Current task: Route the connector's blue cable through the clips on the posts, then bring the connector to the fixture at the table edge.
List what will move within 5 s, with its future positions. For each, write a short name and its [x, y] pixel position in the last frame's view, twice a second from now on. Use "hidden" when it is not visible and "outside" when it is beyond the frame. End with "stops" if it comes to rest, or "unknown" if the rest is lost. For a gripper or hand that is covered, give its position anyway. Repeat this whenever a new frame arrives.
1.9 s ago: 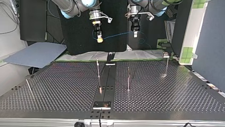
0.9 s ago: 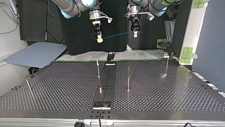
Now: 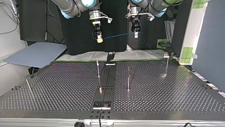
yellow connector: [100, 40] [105, 40] [104, 39] [103, 41] [104, 49] [100, 55] [97, 58] [93, 62] [90, 66] [89, 69] [87, 71]
thin blue cable: [130, 33] [131, 34] [131, 34] [131, 36] [131, 44] [129, 50] [129, 55] [129, 60] [129, 65] [129, 68] [129, 71]
robot's left gripper: [136, 37] [136, 38] [135, 37] [137, 39] [140, 48] [143, 55] [143, 61] [143, 66] [144, 71] [145, 76] [144, 78]
robot's right gripper: [100, 40] [106, 39] [107, 37] [103, 40] [105, 49] [101, 55] [98, 58] [96, 63] [92, 65] [91, 67] [89, 70]

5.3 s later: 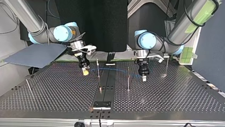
yellow connector: [86, 73] [86, 76] [87, 80] [87, 83] [88, 83] [89, 84] [89, 83] stops
robot's left gripper: [144, 81] [143, 85] [142, 87] [142, 87] [143, 87] [141, 87] [143, 82] [140, 79] [136, 70] [133, 66] [133, 65]
robot's right gripper: [87, 72] [87, 76] [88, 79] [89, 81] [90, 83] [90, 83] [91, 82] stops

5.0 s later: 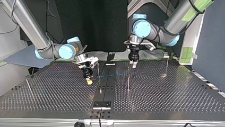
robot's left gripper: [133, 65] [132, 66] [131, 65] [130, 65] [125, 65] [117, 63] [117, 64] [118, 69] [122, 73] [117, 71] [117, 75]

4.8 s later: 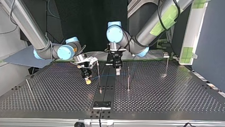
yellow connector: [88, 82] [88, 82] [88, 82] [88, 82] [88, 82] [88, 81] [89, 81] [88, 78] [87, 74] [87, 69] [86, 63]
thin blue cable: [128, 73] [128, 73] [128, 73] [128, 74] [128, 74] [127, 73] [127, 71] [126, 70] [125, 68] [124, 67] [124, 66]
robot's left gripper: [118, 73] [114, 75] [117, 77] [119, 78] [121, 79] [122, 78] [120, 77] [119, 73] [119, 67] [118, 62] [117, 57]
robot's right gripper: [90, 80] [90, 80] [90, 80] [90, 80] [90, 80] [90, 80] [90, 79] [90, 76] [88, 73] [88, 67] [88, 62]

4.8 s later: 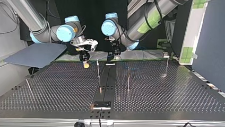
yellow connector: [86, 66] [86, 59] [85, 55] [82, 54] [77, 57] [75, 59] [73, 61] [73, 61] [72, 62] stops
thin blue cable: [124, 66] [123, 66] [123, 65] [122, 65] [121, 64] [120, 64] [120, 64] [120, 65] [120, 66] stops
robot's left gripper: [117, 59] [116, 56] [113, 57] [112, 55] [110, 57] [108, 57] [108, 60] [108, 61] [109, 62] [109, 64] [107, 64]
robot's right gripper: [88, 64] [87, 59] [87, 51] [83, 53] [79, 56] [76, 58] [75, 60] [74, 61] [74, 61] stops

